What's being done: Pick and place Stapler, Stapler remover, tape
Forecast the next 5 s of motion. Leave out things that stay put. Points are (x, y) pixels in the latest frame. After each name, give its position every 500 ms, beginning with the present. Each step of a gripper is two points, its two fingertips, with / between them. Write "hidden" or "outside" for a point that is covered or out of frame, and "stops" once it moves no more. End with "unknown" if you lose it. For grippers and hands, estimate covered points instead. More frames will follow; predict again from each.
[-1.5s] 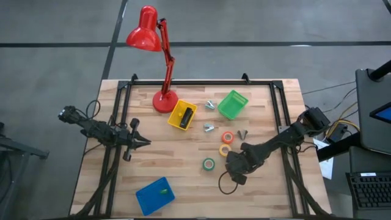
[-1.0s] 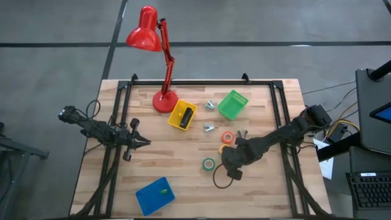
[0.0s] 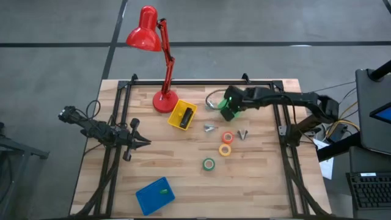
robot's right gripper: (231, 106)/(232, 106) (232, 103)/(233, 103) (230, 106)/(231, 105) (231, 105)/(233, 104) (228, 106)/(232, 103) (222, 129)/(225, 125) (222, 138)/(226, 136) (223, 140)/(226, 138) (223, 141)/(225, 139) (216, 139)/(217, 138) (210, 121)/(210, 120)

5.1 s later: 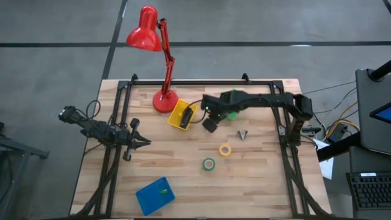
robot's right gripper: (213, 118)/(214, 117) (227, 105)/(228, 104) (230, 103)/(231, 103) (229, 104)/(231, 103) (229, 105)/(230, 104) (229, 104)/(230, 104) (230, 106)/(231, 105) (230, 105)/(233, 102) (229, 105)/(233, 102) (221, 124)/(224, 120) (222, 152)/(223, 148)

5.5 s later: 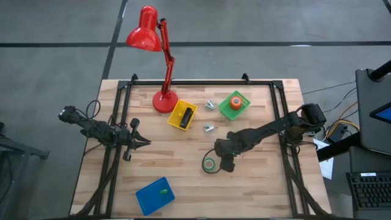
robot's right gripper: (223, 158)/(224, 153) (224, 156)/(225, 153) (218, 150)/(218, 149) (220, 119)/(220, 118) (225, 111)/(225, 110) (227, 113)/(228, 113) (226, 114)/(227, 112) (224, 113)/(226, 109) (226, 109)/(227, 108) (226, 112)/(226, 112) (222, 112)/(222, 112)

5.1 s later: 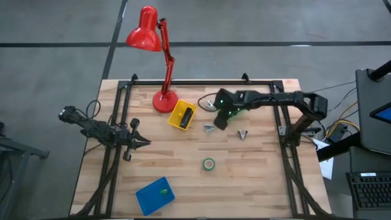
robot's right gripper: (217, 117)/(218, 117) (207, 147)/(207, 145) (202, 168)/(203, 161) (206, 175)/(206, 168) (208, 174)/(208, 168) (210, 171)/(210, 166) (209, 171)/(209, 166) (208, 164)/(208, 163) (220, 117)/(220, 116) (227, 109)/(228, 108) (225, 112)/(228, 108)

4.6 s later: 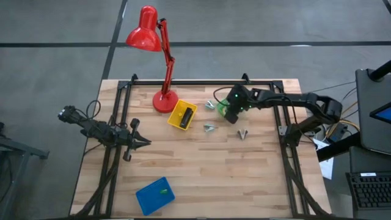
dark staple remover: (243, 134) (243, 134) hidden hidden hidden hidden (219, 136) (211, 131) (197, 132) (192, 137) (192, 138)
robot's left gripper: (151, 142)/(151, 144) (151, 142)/(151, 144) (151, 142)/(151, 144) (151, 142)/(151, 144) (151, 142)/(151, 144) (152, 138)/(151, 139) (151, 132)/(150, 133) (159, 130)/(159, 136) (178, 136)/(179, 143) (184, 136)/(186, 143) (188, 139)/(189, 144)
robot's right gripper: (227, 109)/(228, 108) (225, 112)/(228, 106) (236, 121)/(241, 116) (244, 132)/(249, 129) (245, 134)/(248, 133) (240, 134)/(240, 134) (223, 133)/(223, 133) (215, 128)/(215, 128) (200, 129)/(200, 129) (195, 133)/(195, 133) (195, 133)/(195, 133)

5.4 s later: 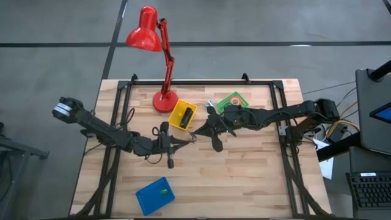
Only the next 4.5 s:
dark staple remover: (192, 138) (176, 159) (163, 178) (156, 191) (155, 199) stops
teal staple remover: hidden hidden (209, 128) (209, 128) hidden hidden hidden (199, 155) (195, 156) (193, 157)
robot's left gripper: (188, 141)/(188, 141) (177, 153)/(177, 153) (156, 182)/(156, 182) (155, 190)/(155, 192) (159, 185)/(159, 191) (159, 184)/(159, 190) (167, 170)/(167, 176) (174, 153)/(175, 159) (183, 151)/(185, 158) (187, 152)/(189, 158)
robot's right gripper: (195, 133)/(195, 133) (199, 137)/(198, 136) (206, 136)/(207, 131) (207, 133)/(208, 127) (207, 132)/(207, 126) (208, 132)/(208, 129) (204, 140)/(204, 140) (202, 159)/(202, 159) (196, 160)/(196, 160) (195, 159)/(195, 159)

